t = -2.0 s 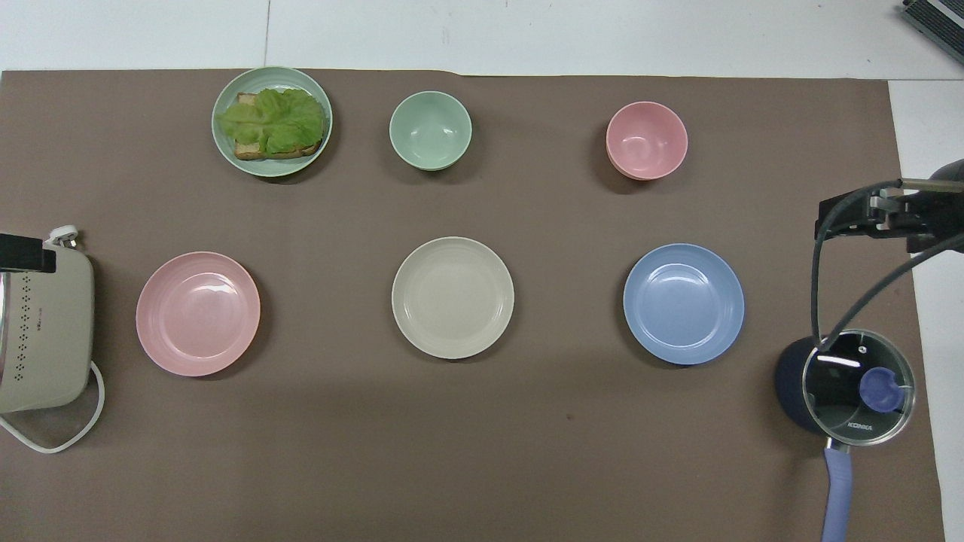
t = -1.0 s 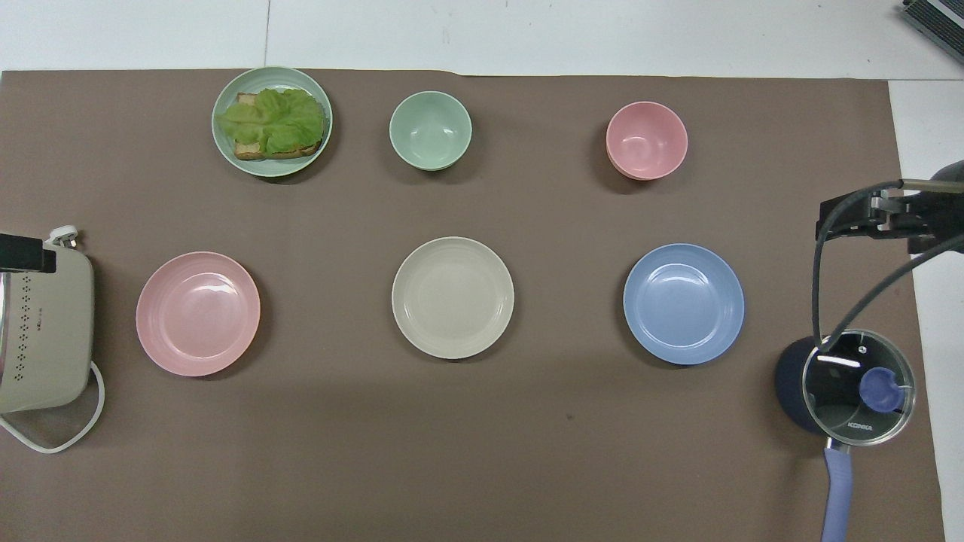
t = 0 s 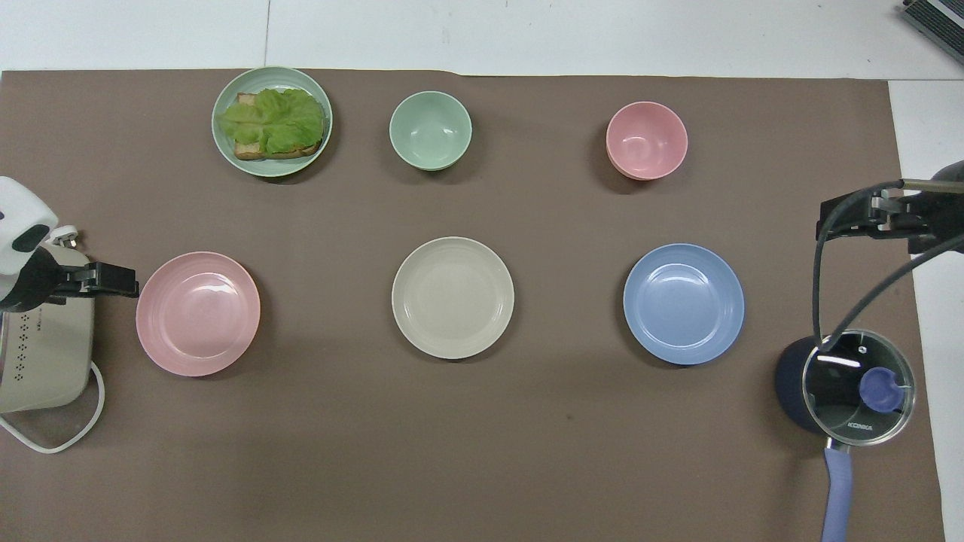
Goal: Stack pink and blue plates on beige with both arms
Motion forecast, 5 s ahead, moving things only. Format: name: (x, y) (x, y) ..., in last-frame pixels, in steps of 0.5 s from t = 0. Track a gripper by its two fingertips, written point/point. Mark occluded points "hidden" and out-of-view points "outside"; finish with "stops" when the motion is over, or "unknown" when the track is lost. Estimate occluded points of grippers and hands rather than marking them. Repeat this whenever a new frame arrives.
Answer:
pink plate: (197, 313) (197, 313) (197, 313) (197, 313) (203, 310) (213, 304) (237, 296) (315, 296) (416, 298) (441, 286) (445, 287)
robot's left gripper: (132, 288)/(63, 295) (154, 286)/(96, 295) (158, 301)/(102, 309) (166, 307)/(116, 314) (156, 311)/(137, 313) (145, 306)/(141, 306) (165, 293)/(162, 293) (251, 287)/(248, 287) (355, 288)/(352, 287) (380, 277)/(377, 276) (384, 278)/(381, 277)

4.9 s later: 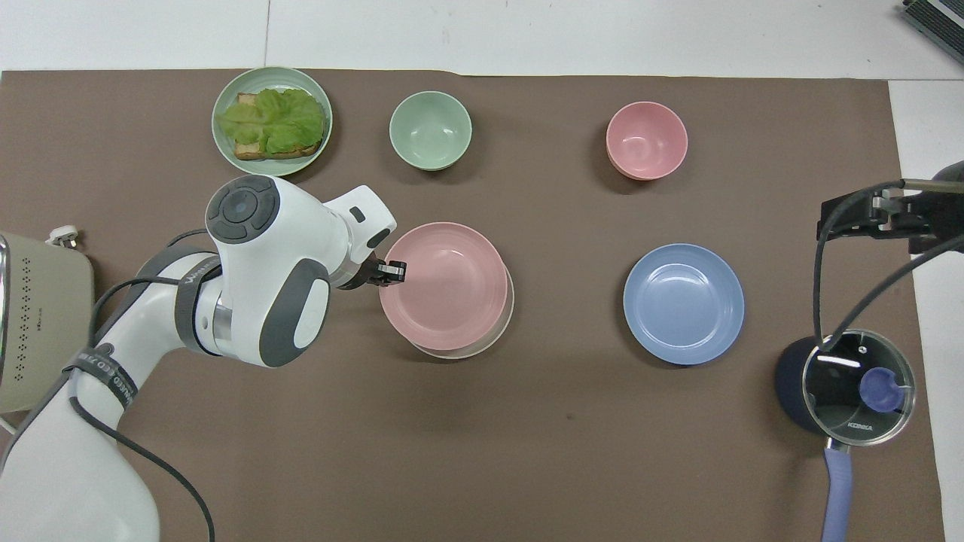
robot's left gripper: (384, 277)/(381, 277) (389, 279)/(386, 278) (404, 280)/(372, 277) (373, 262)/(320, 260) (235, 224)/(172, 226) (145, 219)/(68, 220) (91, 232)/(3, 235) stops
robot's right gripper: (911, 243)/(824, 232) (911, 243)/(824, 232) (911, 243)/(824, 232) (911, 243)/(824, 232) (911, 244)/(823, 232) (913, 243)/(826, 234) (889, 249)/(813, 243) (833, 262)/(769, 259) (788, 276)/(733, 274) (753, 292)/(708, 292) (734, 295)/(710, 294)

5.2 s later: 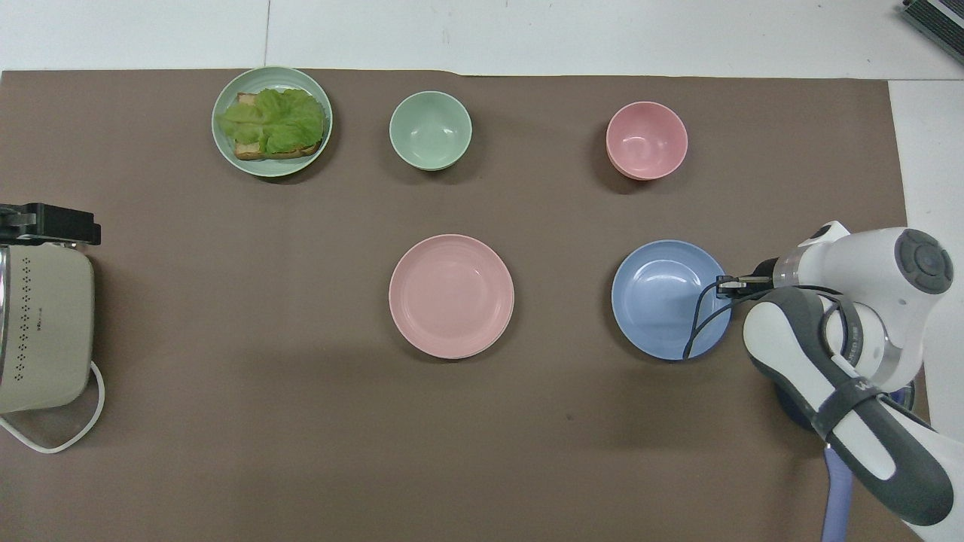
blue plate: (672, 300) (666, 286) (632, 277) (561, 276) (486, 282) (454, 290) stops
robot's right gripper: (726, 294)/(719, 294) (727, 287)/(724, 287) (697, 278)/(693, 278) (625, 276)/(622, 275) (545, 284)/(542, 284) (515, 294)/(512, 294) (512, 297)/(504, 296) (542, 281)/(495, 276) (671, 256)/(615, 246) (815, 258)/(746, 242) (890, 258)/(808, 244)

